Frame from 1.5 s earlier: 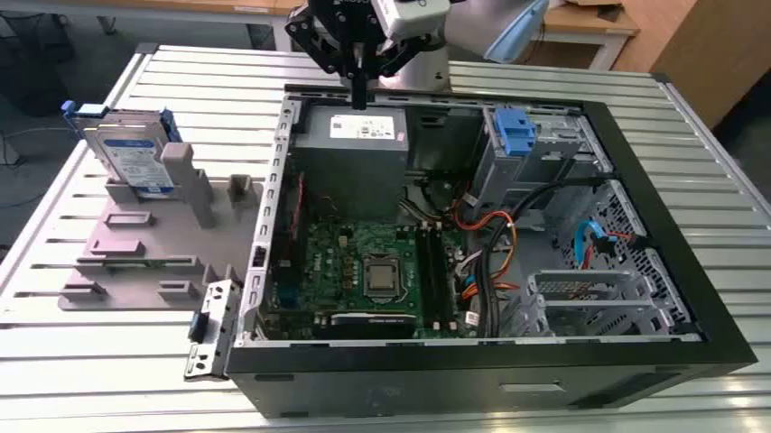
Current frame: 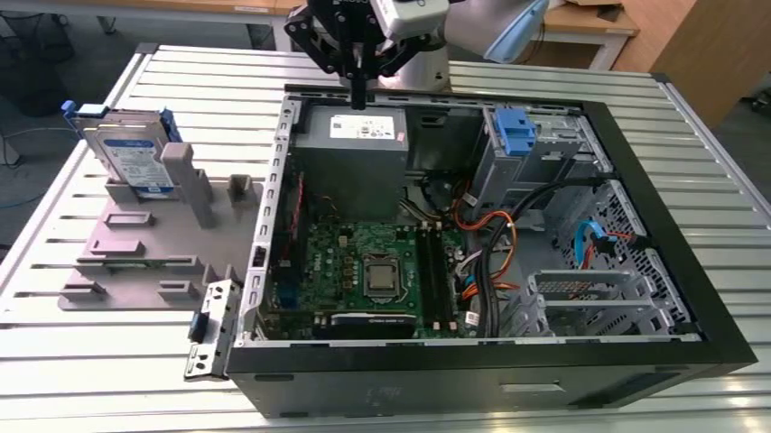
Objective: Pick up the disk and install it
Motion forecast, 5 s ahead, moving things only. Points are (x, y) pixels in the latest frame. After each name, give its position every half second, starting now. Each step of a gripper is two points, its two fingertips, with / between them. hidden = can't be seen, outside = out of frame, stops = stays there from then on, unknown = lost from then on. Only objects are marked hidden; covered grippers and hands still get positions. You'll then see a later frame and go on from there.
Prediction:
gripper: (363, 106)/(363, 106) (362, 106)/(362, 106) (362, 106)/(361, 106) (362, 106)/(361, 106) (359, 106)/(359, 106) (350, 106)/(349, 106) (340, 106)/(339, 106) (330, 106)/(330, 106) (321, 106)/(321, 106) (313, 106)/(312, 106) (306, 106)/(305, 106)

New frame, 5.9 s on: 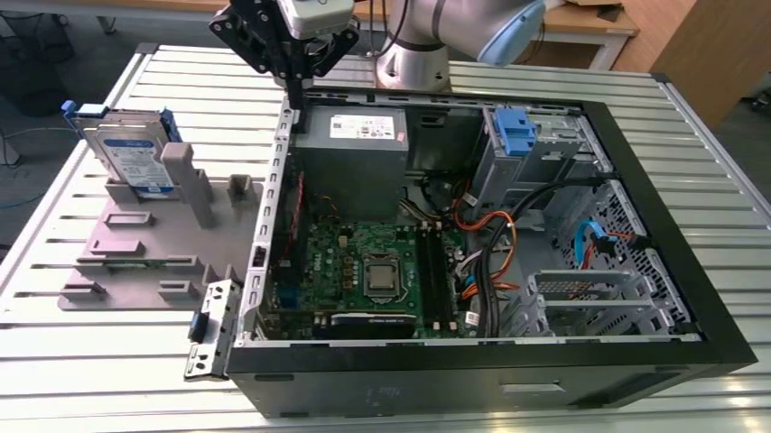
gripper: (304, 106)/(304, 106) (303, 106)/(303, 106) (298, 107)/(297, 106) (285, 107)/(284, 107) (272, 107)/(271, 107) (260, 107)/(260, 107) (250, 106)/(249, 106) (238, 105)/(237, 105) (231, 104)/(230, 104) (226, 103)/(225, 103) (219, 102)/(218, 102)

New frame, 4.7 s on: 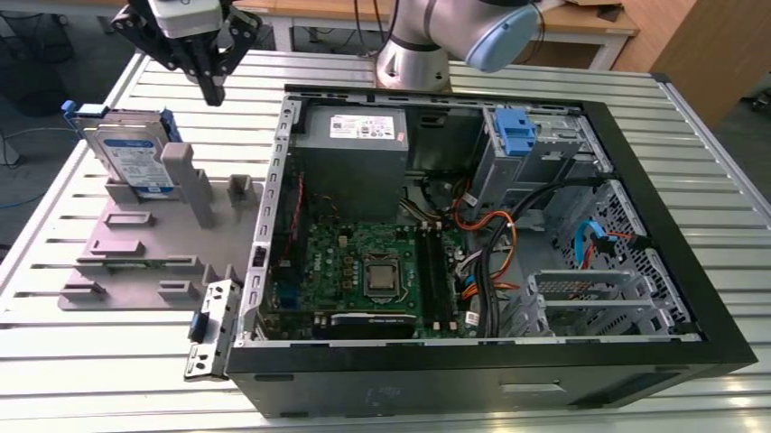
gripper: (223, 103)/(223, 103) (215, 102)/(214, 102) (204, 102)/(203, 102) (190, 102)/(190, 102) (176, 103)/(175, 103) (163, 103)/(162, 103) (151, 103)/(150, 103) (140, 103)/(139, 102) (137, 102)/(136, 102) stops

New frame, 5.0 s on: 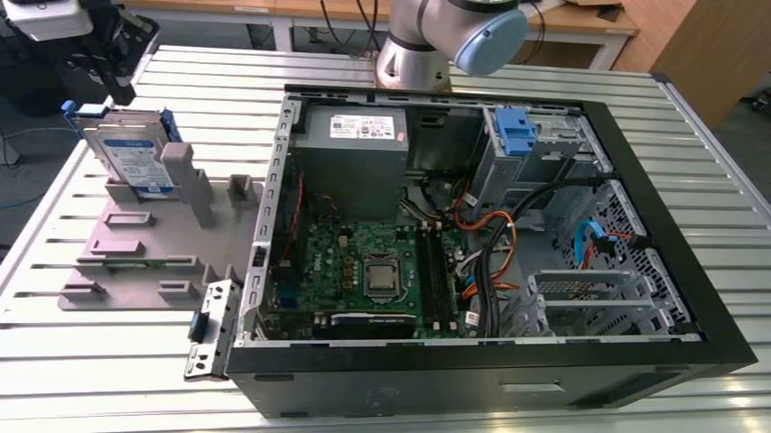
gripper: (133, 102)/(132, 102) (132, 102)/(131, 102) (132, 103)/(132, 103) (134, 104)/(133, 104) (133, 103)/(132, 103) (128, 103)/(128, 103) (125, 105)/(125, 105) (122, 108)/(121, 108) stops

